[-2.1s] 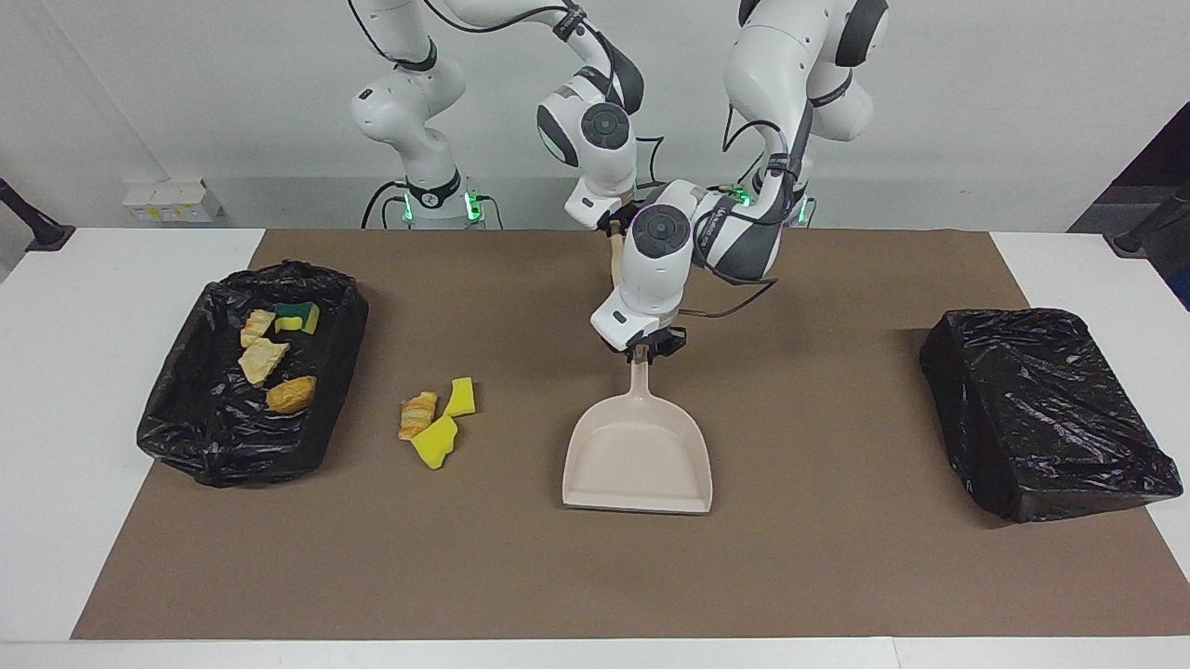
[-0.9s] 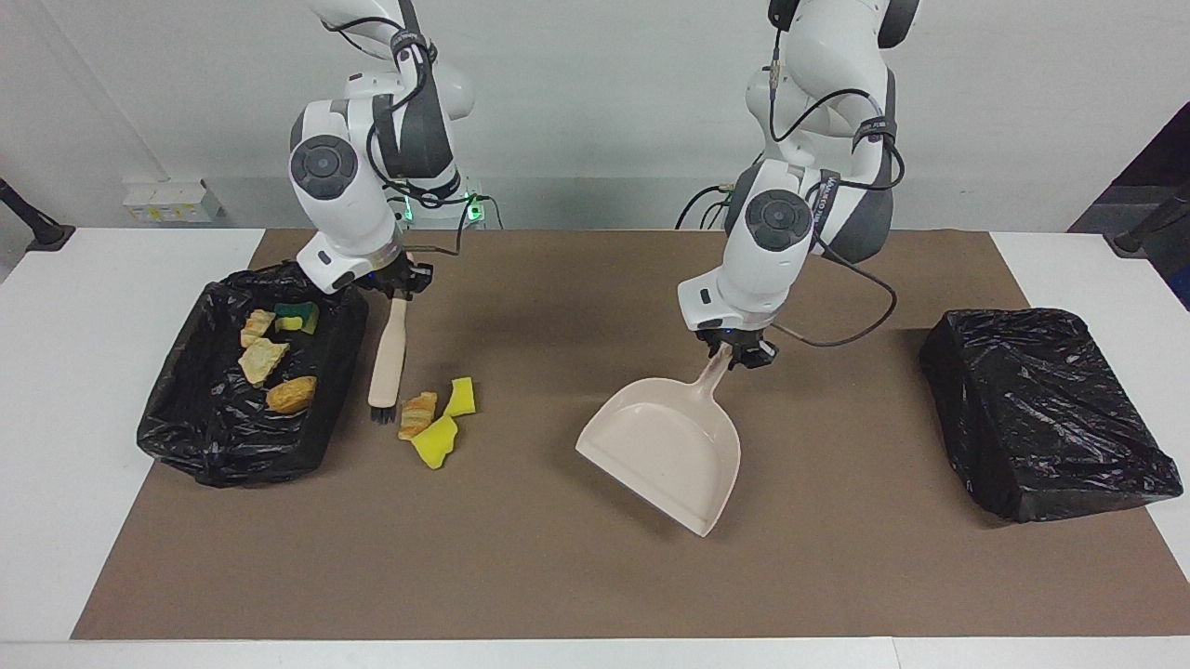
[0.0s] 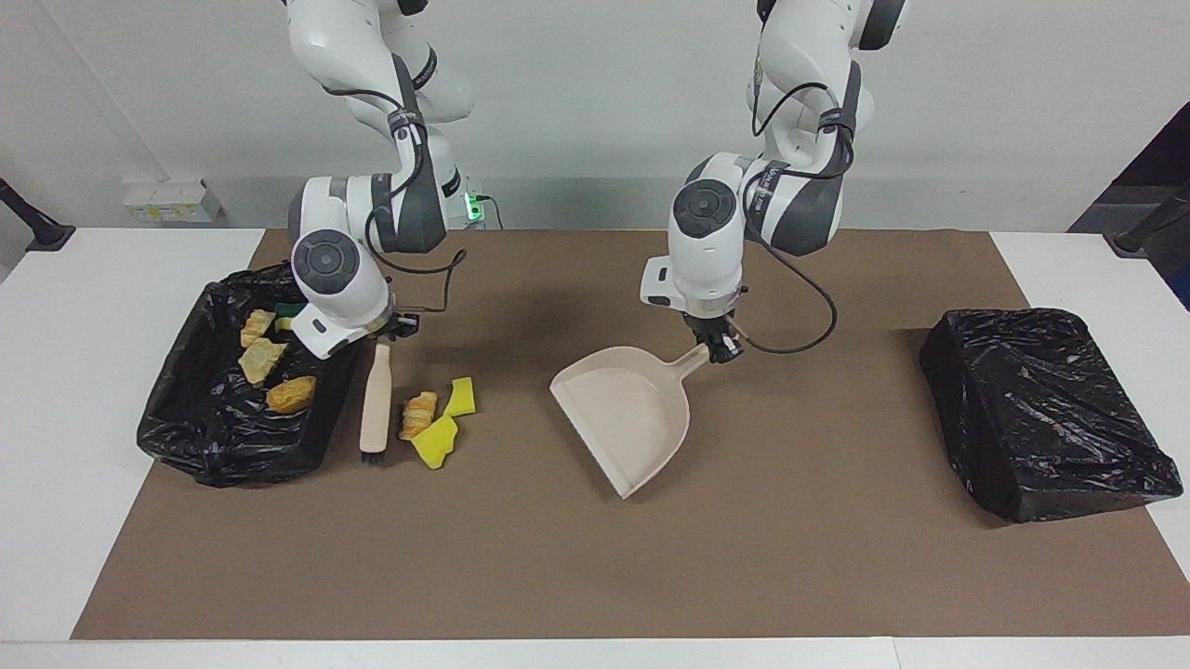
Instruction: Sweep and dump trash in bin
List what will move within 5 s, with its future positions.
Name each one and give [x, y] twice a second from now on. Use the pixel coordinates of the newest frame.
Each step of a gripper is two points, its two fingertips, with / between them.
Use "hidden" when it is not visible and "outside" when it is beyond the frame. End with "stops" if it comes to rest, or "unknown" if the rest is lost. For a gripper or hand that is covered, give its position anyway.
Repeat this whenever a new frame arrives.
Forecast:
beige dustpan: [627, 413] [612, 385] [610, 385] [608, 387] [606, 387] [606, 387] [606, 387] [606, 387] [606, 389] [615, 396] [671, 394]
beige hand brush: [376, 398] [406, 392] [455, 383] [516, 371] [547, 360] [523, 363] [508, 374] [544, 385] [546, 382] [523, 372] [512, 313]
small yellow sponge piece: [461, 398] [465, 396] [506, 383] [566, 362] [605, 361] [606, 362] [606, 362] [606, 362] [609, 365] [619, 372] [676, 367]
large yellow sponge piece: [435, 442] [441, 442] [481, 442] [540, 438] [563, 436] [563, 435] [571, 433] [588, 428] [597, 424] [609, 429] [666, 430]
croissant piece: [416, 414] [433, 411] [479, 404] [549, 395] [606, 394] [606, 396] [606, 396] [606, 396] [608, 397] [618, 403] [676, 400]
robot's left gripper: [704, 345]/[714, 358] [690, 336]/[698, 350] [687, 338]/[695, 352] [685, 341]/[692, 355] [684, 347]/[691, 361] [684, 348]/[691, 362] [685, 348]/[691, 362] [685, 349]/[691, 363] [689, 358]/[694, 372] [709, 369]/[714, 384] [771, 363]/[778, 379]
robot's right gripper: [381, 340]/[395, 341] [408, 338]/[422, 339] [461, 330]/[474, 330] [521, 320]/[534, 319] [546, 311]/[559, 311] [502, 303]/[515, 301] [484, 329]/[498, 326] [518, 337]/[531, 333] [525, 330]/[538, 325] [474, 295]/[488, 292] [492, 246]/[506, 244]

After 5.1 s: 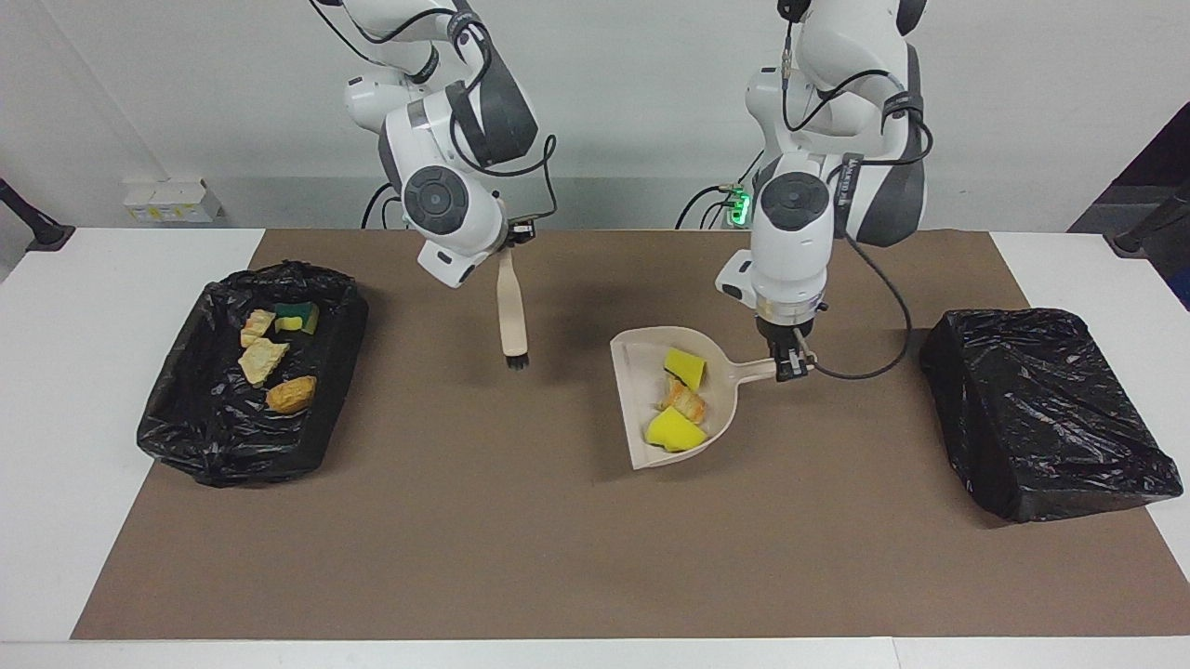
beige dustpan: [679, 394] [809, 370] [945, 333] [979, 321] [1048, 322] [1109, 368] [1140, 359] [1162, 331] [1057, 359] [903, 389] [763, 417]
beige hand brush: [511, 305] [606, 278] [624, 288] [623, 288] [625, 288] [621, 281] stops
small yellow sponge piece: [684, 366] [813, 346] [949, 312] [983, 303] [1048, 303] [1105, 342] [1059, 371] [1045, 379] stops
large yellow sponge piece: [673, 429] [798, 411] [932, 372] [968, 360] [1041, 357] [1113, 406] [1081, 448] [1071, 461] stops
croissant piece: [684, 400] [811, 383] [947, 347] [981, 338] [1050, 335] [1115, 376] [1077, 411] [1065, 422] stops
robot's left gripper: [781, 363]/[788, 379] [910, 353]/[917, 371] [1051, 328]/[1058, 346] [1141, 307]/[1149, 324] outside outside outside outside outside [1008, 338]/[1021, 355] [846, 357]/[860, 371]
robot's right gripper: [501, 244]/[515, 242] [593, 222]/[606, 220] [619, 241]/[631, 241] [613, 243]/[625, 242] [606, 242]/[629, 240] [582, 226]/[630, 222] [462, 247]/[521, 244] [285, 269]/[352, 268] [258, 256]/[327, 258] stops

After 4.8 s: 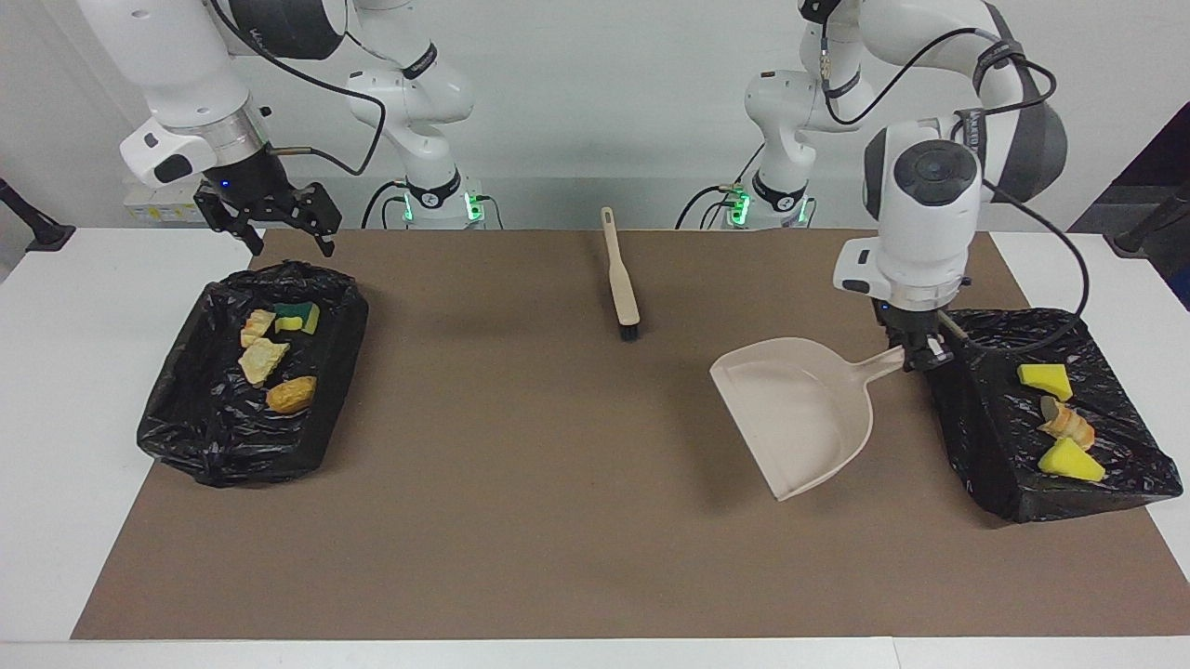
beige dustpan: [800, 409] [691, 432] [665, 431] [637, 442] [627, 446] stops
robot's left gripper: [888, 352]/[902, 368] [761, 350]/[778, 362] [681, 337]/[699, 342] [629, 356]/[646, 358] [624, 362]/[658, 362] [693, 366]/[748, 363] [817, 361]/[876, 360] [877, 303]/[940, 306] [885, 260]/[949, 264] [885, 258]/[949, 262] [903, 251]/[967, 254]

